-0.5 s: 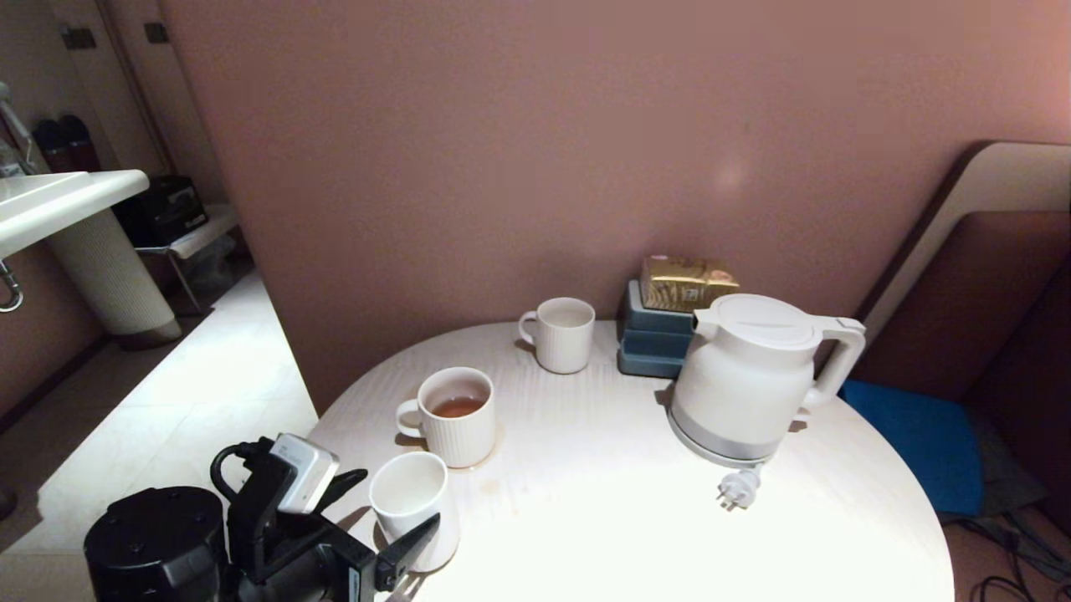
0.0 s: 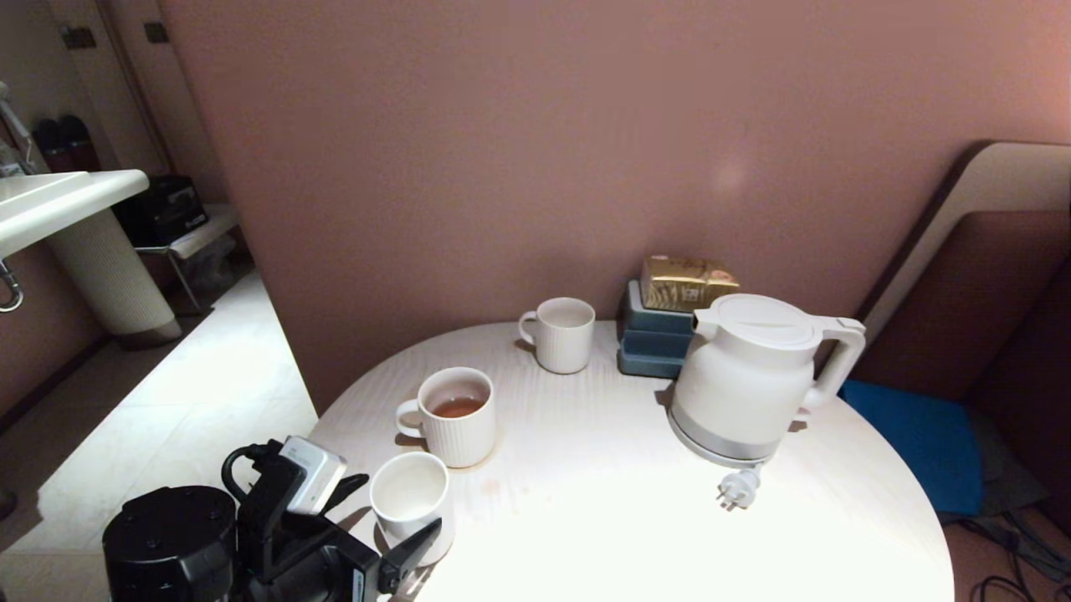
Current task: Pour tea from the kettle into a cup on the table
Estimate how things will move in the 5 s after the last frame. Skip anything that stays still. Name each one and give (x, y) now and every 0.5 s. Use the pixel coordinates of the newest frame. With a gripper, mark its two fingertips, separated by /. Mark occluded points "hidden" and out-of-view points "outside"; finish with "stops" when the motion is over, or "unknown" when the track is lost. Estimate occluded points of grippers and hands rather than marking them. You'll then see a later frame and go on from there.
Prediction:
robot's left gripper: (364, 469)/(439, 512) (390, 482)/(465, 537) (365, 497)/(441, 551) (339, 493)/(417, 541) (312, 477)/(394, 522) (297, 443)/(326, 452) (275, 411)/(278, 412) (177, 426)/(181, 427) outside outside outside

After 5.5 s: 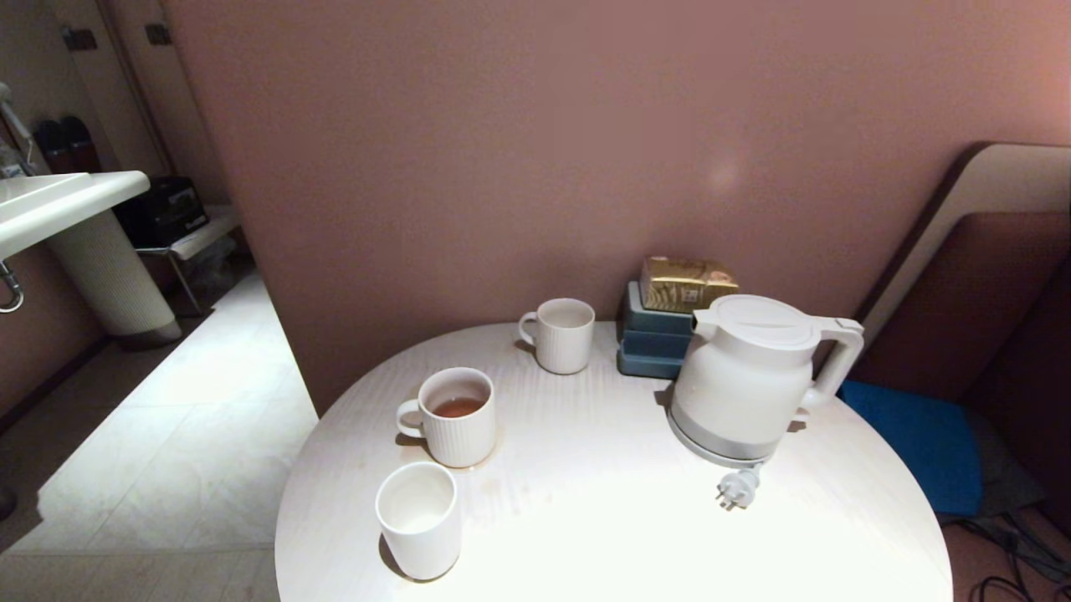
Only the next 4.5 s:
white handleless cup: (420, 520) (420, 520) (420, 520) (420, 520) (420, 520) (422, 526) (427, 543) (431, 557) (432, 561) (433, 565)

